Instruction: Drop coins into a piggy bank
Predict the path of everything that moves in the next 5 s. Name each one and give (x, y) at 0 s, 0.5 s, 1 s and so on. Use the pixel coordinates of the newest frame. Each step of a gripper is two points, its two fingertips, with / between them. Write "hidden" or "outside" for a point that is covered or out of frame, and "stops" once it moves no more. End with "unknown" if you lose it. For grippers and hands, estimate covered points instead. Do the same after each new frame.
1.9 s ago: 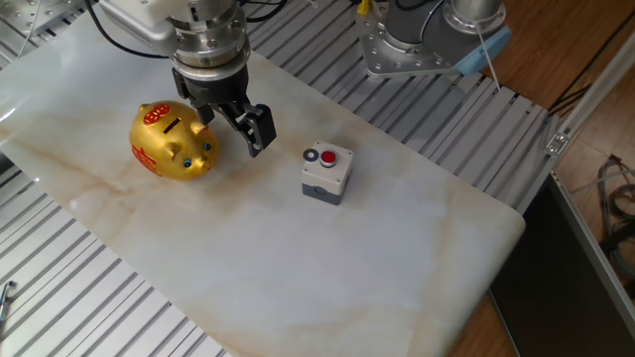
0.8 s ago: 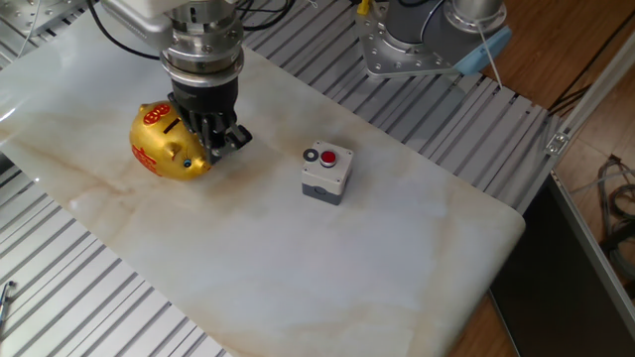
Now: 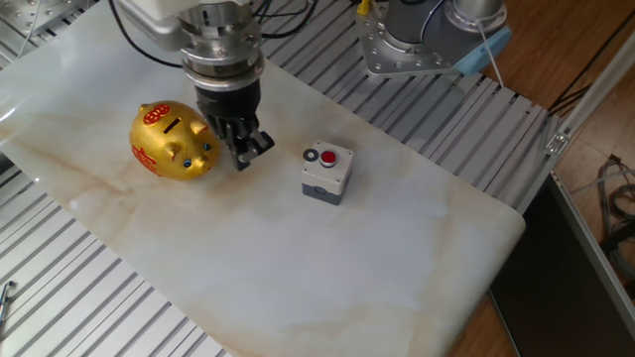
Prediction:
gripper: (242, 164)/(242, 163) (258, 161)/(258, 161) (267, 156)/(267, 155) (267, 153)/(267, 152) (264, 152)/(263, 152) (263, 151)/(262, 150) (267, 145)/(267, 145) (278, 140)/(277, 140) (293, 135)/(292, 134) (296, 136)/(296, 136) (301, 141)/(300, 141)

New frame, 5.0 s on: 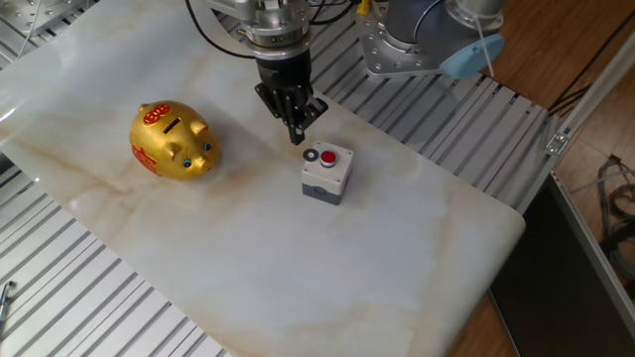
gripper: (299, 140)/(299, 139) (304, 146)/(303, 146) (303, 149)/(302, 148) (304, 148)/(304, 148) (309, 151)/(309, 150) (311, 157)/(311, 157) (329, 156)/(329, 156) (334, 155)/(334, 155) (330, 152)/(330, 152) (319, 158)/(319, 158) (311, 162)/(311, 162)

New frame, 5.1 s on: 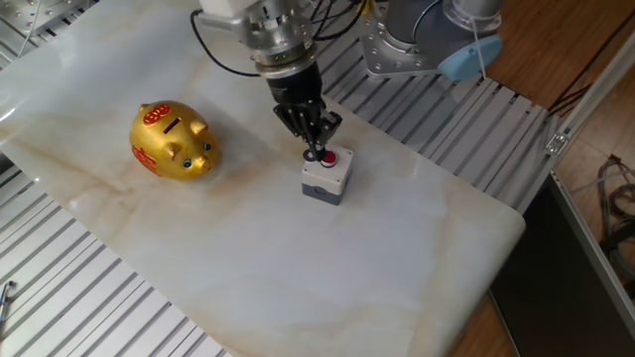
gripper: (320, 158)/(319, 158) (311, 162)/(311, 162) (304, 159)/(303, 159) (293, 154)/(293, 153) (285, 150)/(284, 150) (291, 148)/(290, 148) (291, 146)/(290, 146) (291, 147)/(288, 145) (282, 145)/(281, 144) (275, 145)/(274, 144) (276, 142)/(276, 142)

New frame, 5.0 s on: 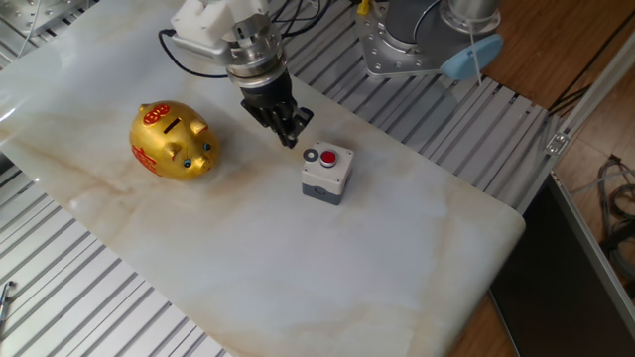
gripper: (296, 145)/(286, 142) (301, 143)/(291, 140) (304, 145)/(289, 142) (305, 147)/(290, 145) (308, 148)/(294, 146) (311, 147)/(296, 146) (314, 147)/(299, 146) stops

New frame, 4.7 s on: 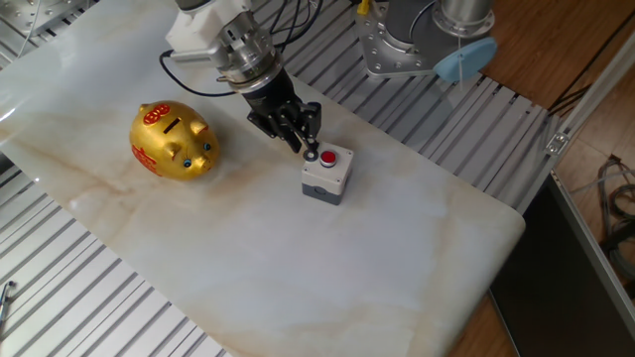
silver coin: (311, 155) (311, 155) (311, 155) (311, 154) (311, 154) (311, 152) (309, 150) (306, 147) (295, 144) (290, 147) (284, 148)
grey box with red button: (327, 174) (327, 174) (327, 174) (327, 174) (327, 174) (327, 173) (327, 172) (325, 170) (328, 174) (334, 179) (339, 183)
gripper: (317, 149)/(300, 148) (319, 148)/(302, 148) (320, 150)/(303, 149) (320, 151)/(304, 150) (320, 150)/(306, 150) (322, 150)/(308, 150) (323, 153)/(313, 152) (305, 141)/(305, 141) (297, 136)/(296, 136) (298, 141)/(298, 141) (292, 143)/(292, 143)

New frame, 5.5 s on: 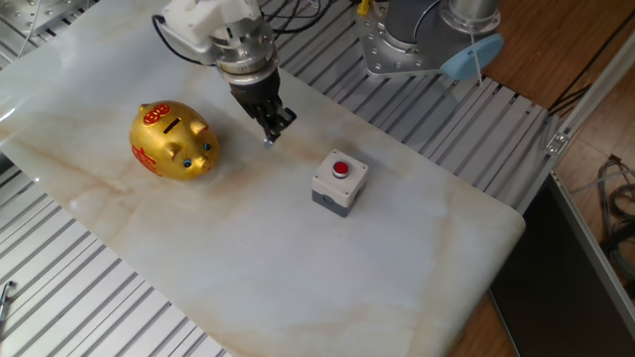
silver coin: (269, 142) (257, 132) (242, 119) (241, 121) (240, 125) (227, 110) (202, 97) (175, 98) (172, 105) (168, 113) (165, 120)
gripper: (277, 138)/(276, 138) (259, 125)/(259, 124) (247, 116)/(247, 116) (248, 116)/(247, 116) (246, 127)/(245, 126) (233, 106)/(233, 106) (205, 91)/(205, 91) (183, 92)/(183, 92) (173, 101)/(173, 100) (171, 109)/(170, 108) (172, 114)/(171, 114)

